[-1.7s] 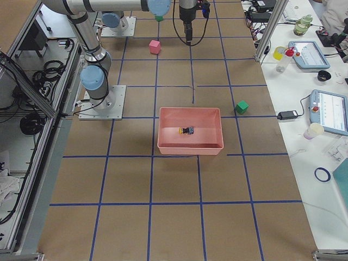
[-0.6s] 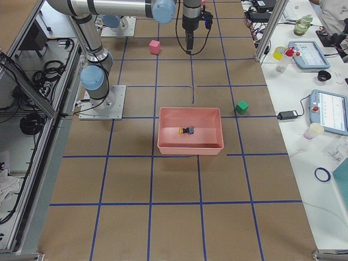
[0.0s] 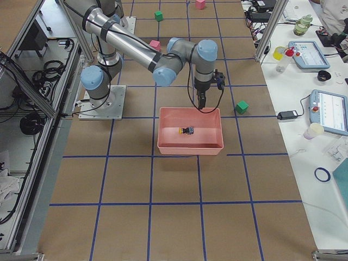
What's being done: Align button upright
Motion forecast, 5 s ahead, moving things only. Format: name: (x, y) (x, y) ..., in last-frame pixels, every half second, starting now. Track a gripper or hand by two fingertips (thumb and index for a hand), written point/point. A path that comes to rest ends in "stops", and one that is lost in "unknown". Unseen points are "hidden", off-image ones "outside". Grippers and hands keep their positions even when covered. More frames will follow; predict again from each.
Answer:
yellow-capped black push button: (186, 130) (186, 130) (186, 130) (186, 130) (186, 130) (186, 130) (186, 130) (186, 130) (186, 128) (188, 107) (191, 76)
robot's right gripper: (199, 95)/(200, 108) (192, 117)/(192, 130) (191, 122)/(191, 135) (190, 122)/(189, 135) (188, 122)/(188, 135) (189, 123)/(188, 136) (189, 124)/(189, 137) (189, 126)/(188, 137) (188, 129)/(188, 135) (190, 118)/(190, 124) (201, 80)/(201, 85)

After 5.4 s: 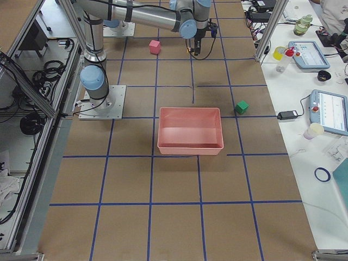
yellow-capped black push button: (194, 51) (190, 46) (188, 50) (186, 54) stops
robot's left gripper: outside outside outside outside outside outside outside outside outside outside/(189, 2) (191, 11)/(191, 18)
robot's right gripper: (196, 51)/(196, 56) (192, 44)/(193, 49) (190, 52)/(191, 56) (187, 53)/(188, 57) (185, 54)/(187, 58) (185, 48)/(188, 56) (187, 37)/(192, 47) (186, 39)/(191, 50) (186, 34)/(190, 45) (184, 29)/(186, 40) (186, 29)/(187, 40)

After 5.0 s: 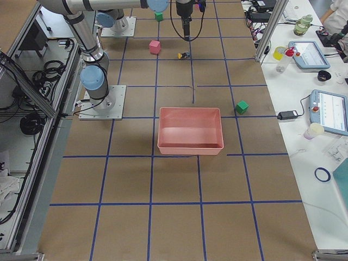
yellow-capped black push button: (184, 55) (184, 55) (184, 55) (184, 55) (185, 54) (186, 52) (187, 50) (187, 47) (186, 46) (184, 48) (184, 50)
robot's left gripper: (191, 11)/(191, 18) (184, 29)/(185, 37) (184, 41)/(186, 49) (182, 49)/(184, 56) (181, 53)/(183, 59) (183, 54)/(184, 56) (187, 46)/(189, 49) (189, 44)/(193, 45) (185, 47)/(189, 47) (181, 48)/(186, 49) (180, 50)/(185, 51)

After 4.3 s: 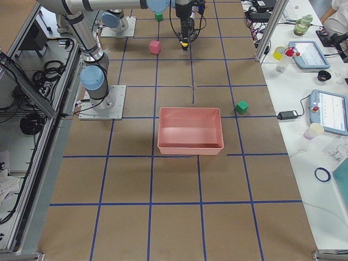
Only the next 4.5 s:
yellow-capped black push button: (185, 47) (184, 49) (183, 51) (182, 52) stops
hand on the left: outside outside outside (37, 18)/(35, 23) (21, 44)/(17, 51) outside outside outside outside outside
hand on the right: outside outside outside (39, 21)/(42, 25) (18, 47)/(21, 53) outside outside outside outside outside
robot's left gripper: (183, 47)/(187, 47) (180, 50)/(184, 50) (180, 51)/(185, 52) (180, 52)/(184, 53) (177, 50)/(187, 52) (177, 48)/(189, 50) (180, 42)/(191, 45) (188, 25)/(197, 29) (194, 1)/(199, 7) outside

